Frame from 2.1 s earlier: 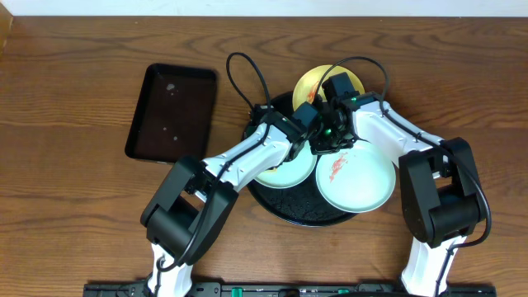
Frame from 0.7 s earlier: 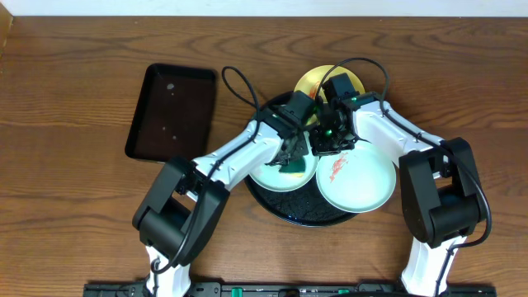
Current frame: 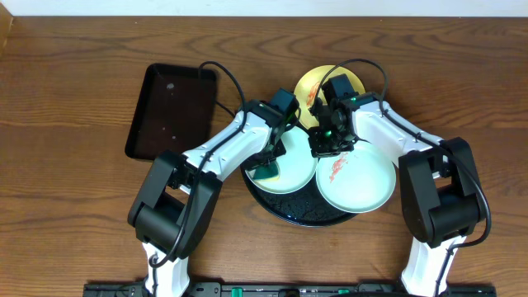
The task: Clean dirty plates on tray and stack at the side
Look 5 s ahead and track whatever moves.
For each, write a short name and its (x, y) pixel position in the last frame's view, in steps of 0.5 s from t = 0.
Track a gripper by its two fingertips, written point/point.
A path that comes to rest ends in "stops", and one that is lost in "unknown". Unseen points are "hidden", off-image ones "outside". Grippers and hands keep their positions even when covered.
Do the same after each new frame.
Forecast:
green and yellow sponge: (266, 170) (257, 165) (274, 165) (276, 171) (249, 165) (219, 154) (195, 155) (180, 149) (174, 144) stops
mint green plate: (281, 160) (281, 159) (282, 161) (283, 162) (281, 162) (277, 159) (279, 146) (297, 133) (303, 115) (301, 98) (294, 96)
robot's left gripper: (256, 161)/(258, 160) (250, 158)/(251, 157) (267, 145)/(269, 144) (273, 160)/(275, 160) (239, 160)/(241, 159) (202, 136)/(203, 135) (176, 143)/(178, 142) (158, 137)/(160, 136) (161, 126)/(162, 125) stops
robot's right gripper: (315, 153)/(315, 153) (315, 154)/(315, 154) (316, 154)/(316, 154) (316, 154)/(316, 154) (315, 155)/(315, 155) (312, 155)/(312, 155) (316, 135)/(316, 135) (341, 124)/(341, 124) (346, 108)/(346, 108) (336, 98)/(336, 98) (327, 100)/(327, 100)

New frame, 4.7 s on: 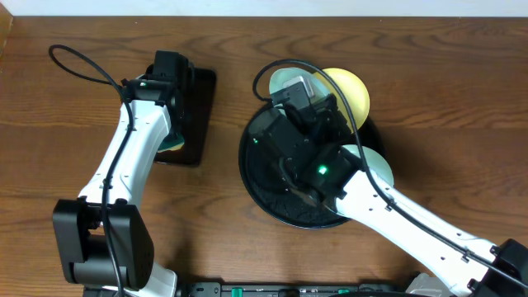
green and yellow sponge: (172, 142) (174, 143) (177, 145) (179, 144) (180, 144) (186, 139) (187, 139) (187, 139) (200, 141) (222, 144) (260, 148)
mint green plate: (299, 93) (290, 98) (342, 100) (446, 91) (428, 109) stops
yellow plate: (332, 103) (332, 103) (332, 103) (332, 103) (332, 103) (332, 103) (332, 103) (332, 104) (314, 115) (294, 130) (291, 139)
robot's left gripper: (158, 128)/(160, 127) (161, 129)/(162, 128) (164, 132)/(166, 131) (166, 131)/(168, 130) (166, 130)/(168, 129) (173, 127)/(175, 126) (174, 127)/(176, 126) (174, 127)/(176, 125) (180, 126)/(182, 125) (215, 130)/(217, 129) (254, 133)/(256, 132)
robot's right gripper: (333, 97)/(333, 97) (325, 102)/(325, 102) (388, 95)/(388, 95) (480, 115)/(480, 115) (455, 116)/(471, 137) (389, 90)/(421, 109) (362, 108)/(383, 117) (357, 115)/(368, 120) (344, 122)/(344, 122) (328, 138)/(328, 138) (324, 145)/(324, 145)

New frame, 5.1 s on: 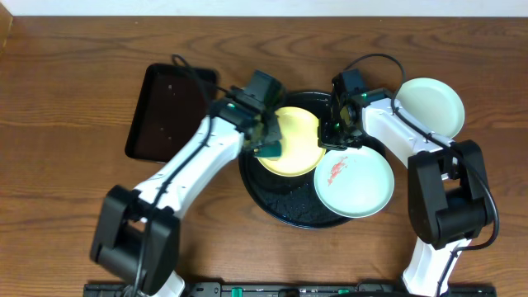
green and yellow sponge: (267, 148) (293, 150) (280, 156) (257, 155) (251, 144) (275, 156) (264, 161) (248, 163) hidden (186, 141) (183, 144)
yellow plate: (290, 141) (286, 148) (284, 150) (280, 151) (281, 151) (282, 153) (280, 155) (279, 156) (285, 145) (293, 128) (294, 100)
robot's left gripper: (264, 135)/(266, 134) (288, 141)/(290, 140) (268, 149)/(270, 148) (248, 146)/(250, 145) (245, 129)/(247, 128) (275, 144)/(277, 143) (252, 155)/(253, 155) (225, 147)/(227, 147) (202, 135)/(204, 134) (173, 128)/(175, 127) (171, 130)/(173, 129)
robot's right gripper: (324, 145)/(324, 145) (321, 148)/(321, 148) (319, 150)/(319, 150) (315, 151)/(315, 151) (317, 151)/(317, 151) (318, 151)/(318, 151) (317, 152)/(317, 152) (316, 155)/(316, 155) (316, 150)/(316, 150) (331, 116)/(331, 116) (325, 98)/(325, 98)

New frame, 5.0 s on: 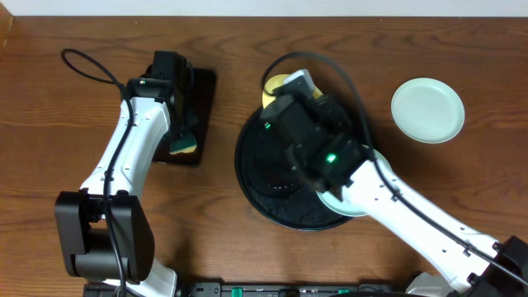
yellow plate: (294, 100) (298, 95) (300, 94) (300, 94) (315, 96) (364, 98) (436, 95) (435, 103) (428, 109) stops
robot's left gripper: (171, 130)/(173, 129) (172, 127)/(174, 126) (174, 141)/(176, 140) stops
robot's right gripper: (325, 98)/(325, 98) (328, 95)/(328, 95) (328, 97)/(328, 97) (328, 97)/(328, 97) (340, 96)/(340, 96) (408, 92)/(408, 92) (471, 117)/(471, 117) (461, 124)/(469, 134) (430, 120)/(452, 143) (409, 154)/(430, 170) (396, 183)/(416, 196)

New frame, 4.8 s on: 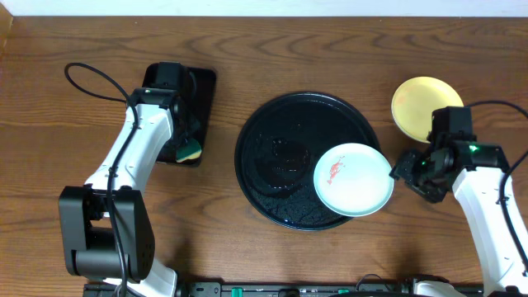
green and yellow sponge: (189, 149) (189, 149) (189, 149) (189, 149) (189, 149) (194, 147) (205, 143) (219, 128) (261, 131) (290, 144) (299, 165)
mint green plate: (353, 180) (351, 180) (350, 180) (342, 176) (318, 167) (303, 161) stops
robot's left gripper: (175, 139)/(176, 138) (175, 139)/(176, 137) (175, 139)/(176, 137) (175, 139)/(176, 137) (175, 138)/(177, 136) (175, 138)/(177, 136) (188, 133)/(189, 132) (213, 121)/(215, 120) (264, 127)/(266, 127) (286, 137)/(288, 136) (293, 155)/(295, 154)
robot's right gripper: (394, 173)/(416, 187) (377, 195)/(395, 206) (383, 202)/(386, 204) (377, 191)/(377, 191) (345, 160)/(345, 160) (338, 161)/(338, 161) stops

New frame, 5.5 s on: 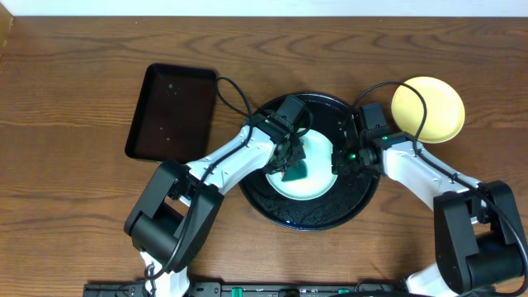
green and yellow sponge: (295, 170) (297, 160) (299, 150) (300, 165) (289, 173) hidden (295, 149) (293, 157) (287, 164) hidden (288, 171)
robot's left gripper: (285, 162)/(287, 162) (267, 159)/(269, 158) (290, 137)/(292, 137) (293, 158)/(295, 157) (275, 164)/(277, 163) (264, 158)/(266, 157) (278, 131)/(280, 130) (290, 146)/(292, 145) (270, 154)/(272, 154) (263, 139)/(265, 138) (284, 156)/(286, 155)

